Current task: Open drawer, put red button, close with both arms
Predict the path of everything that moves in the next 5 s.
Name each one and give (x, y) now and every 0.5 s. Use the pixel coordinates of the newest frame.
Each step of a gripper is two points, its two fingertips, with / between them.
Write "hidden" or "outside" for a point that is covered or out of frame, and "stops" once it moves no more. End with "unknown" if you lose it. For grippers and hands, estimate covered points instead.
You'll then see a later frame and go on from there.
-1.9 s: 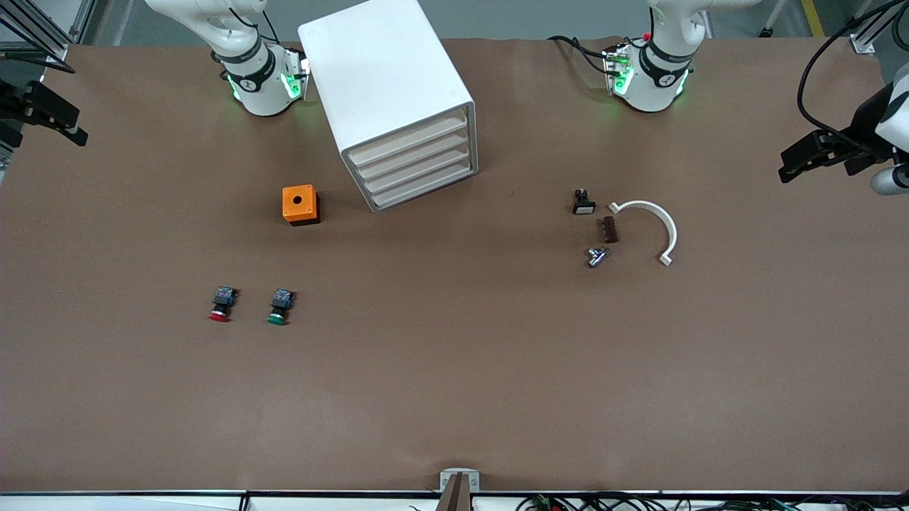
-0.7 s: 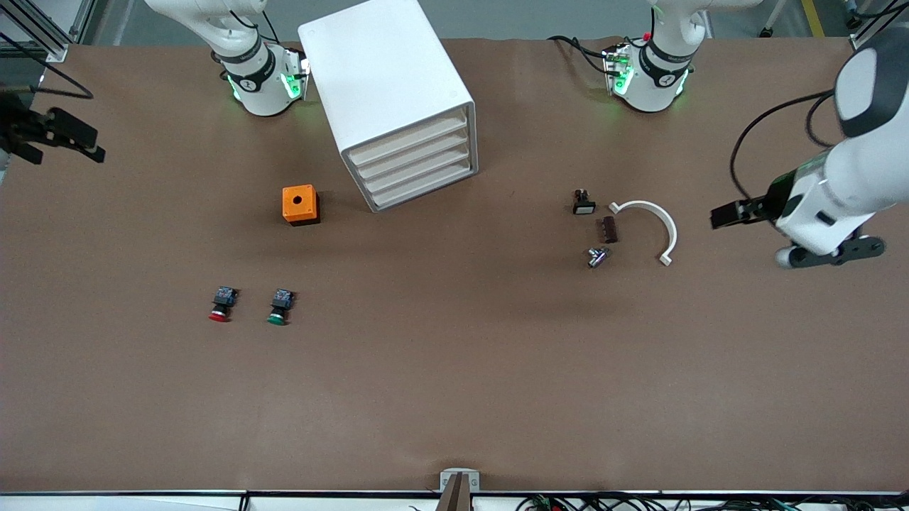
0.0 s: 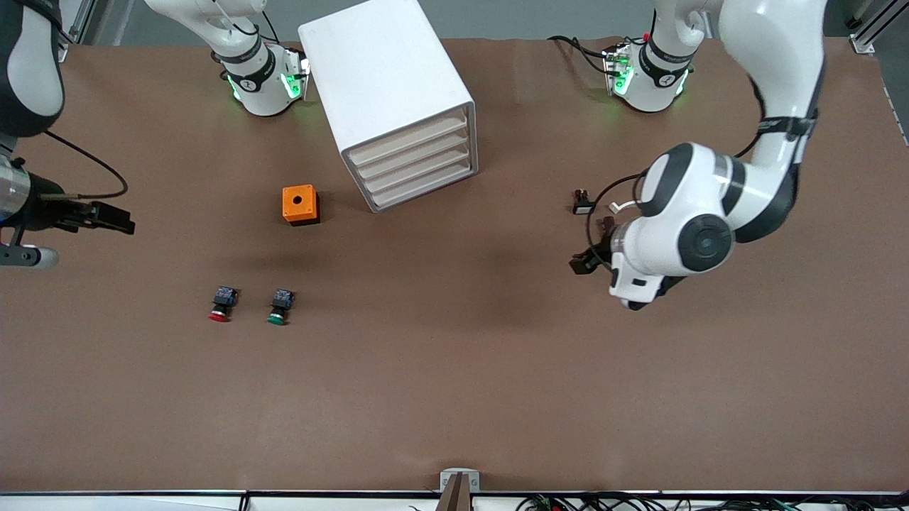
red push button: (223, 304) (223, 304) (223, 304) (223, 304) (223, 304) (223, 304) (223, 304) (247, 279) (273, 252) (319, 233) (375, 216)
white cabinet drawer: (395, 129) (395, 129) (395, 129) (395, 129) (395, 129) (395, 129) (395, 129) (408, 152) (422, 176) (426, 183) (426, 183)
robot's left gripper: (575, 259)/(610, 234) (508, 239)/(531, 207) (480, 214)/(487, 176) (459, 189)/(458, 155) (444, 172)/(438, 151) (432, 159)/(426, 145) (428, 153)/(426, 149) (450, 193)/(448, 189) (462, 215)/(461, 210) (473, 238)/(469, 214) (536, 295)/(529, 258)
robot's right gripper: (80, 229)/(131, 231) (132, 266)/(175, 272) (174, 287)/(211, 295) (193, 294)/(227, 303) (202, 294)/(235, 302) (207, 291)/(239, 299) (220, 293)/(235, 297) (218, 286)/(233, 291) (251, 247)/(265, 256) (351, 198)/(363, 211) (416, 182)/(426, 195)

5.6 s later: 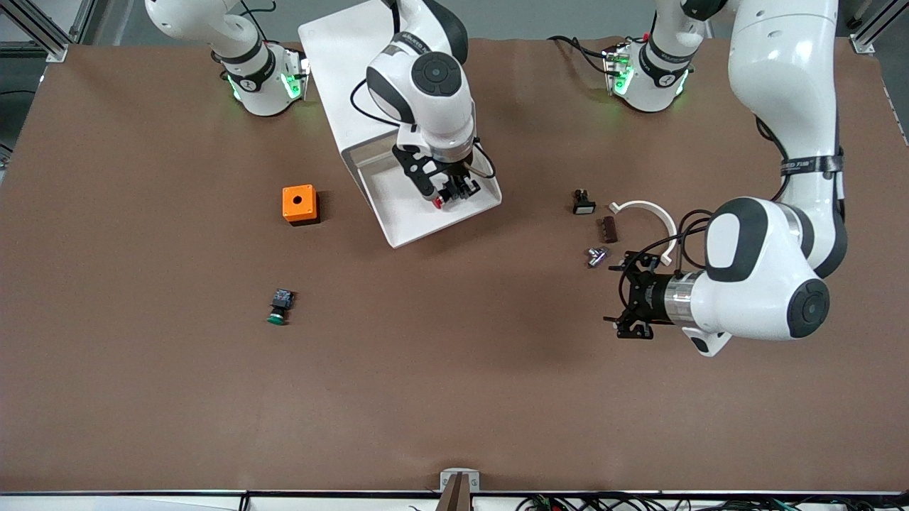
red push button: (445, 194) (448, 185) (446, 186) (444, 184) (440, 179) (436, 174) hidden hidden hidden hidden hidden
white cabinet drawer: (426, 183) (426, 183) (426, 183) (424, 180) (420, 175) (417, 169) (405, 148) (396, 131) stops
robot's left gripper: (607, 317)/(612, 271) (629, 311)/(656, 273) (627, 296)/(667, 272) (567, 289)/(608, 274) (495, 267)/(534, 257) (456, 238)/(493, 226) (425, 200)/(459, 186) (411, 174)/(444, 159) (426, 197)/(459, 179) (517, 263)/(551, 238) (616, 290)/(655, 264)
robot's right gripper: (455, 180)/(465, 193) (454, 166)/(465, 181) (448, 160)/(472, 189) (398, 179)/(435, 204) (288, 200)/(335, 215) (148, 195)/(202, 198) (73, 192)/(127, 192) (58, 193)/(114, 192) (39, 191)/(98, 192) (19, 181)/(81, 182) (10, 162)/(74, 163)

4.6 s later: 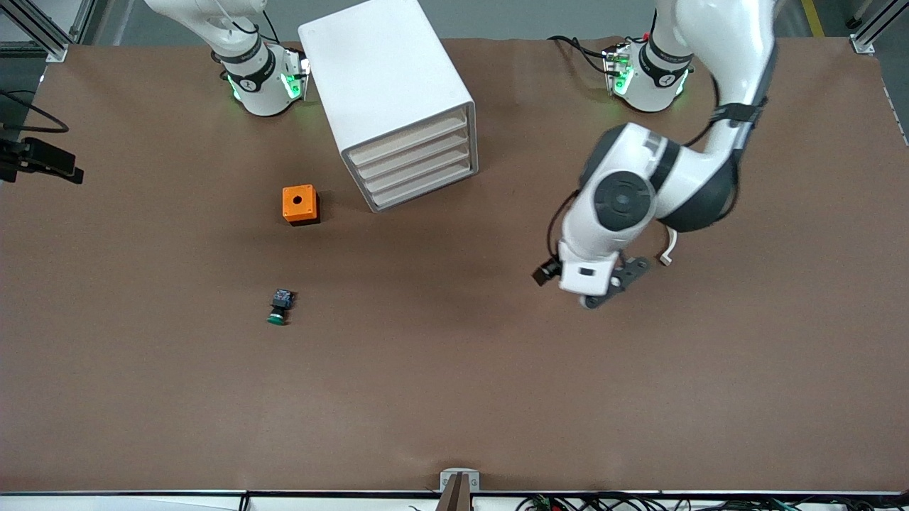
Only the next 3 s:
robot's left gripper: (543, 275)/(579, 249) (647, 285)/(688, 260) (742, 236)/(794, 219) (771, 151)/(830, 140) (745, 137)/(804, 129) (749, 149)/(808, 141) (751, 154)/(810, 147)
robot's right gripper: (17, 176)/(79, 177) (10, 160)/(73, 161) (10, 146)/(75, 146) (30, 139)/(90, 137) stops

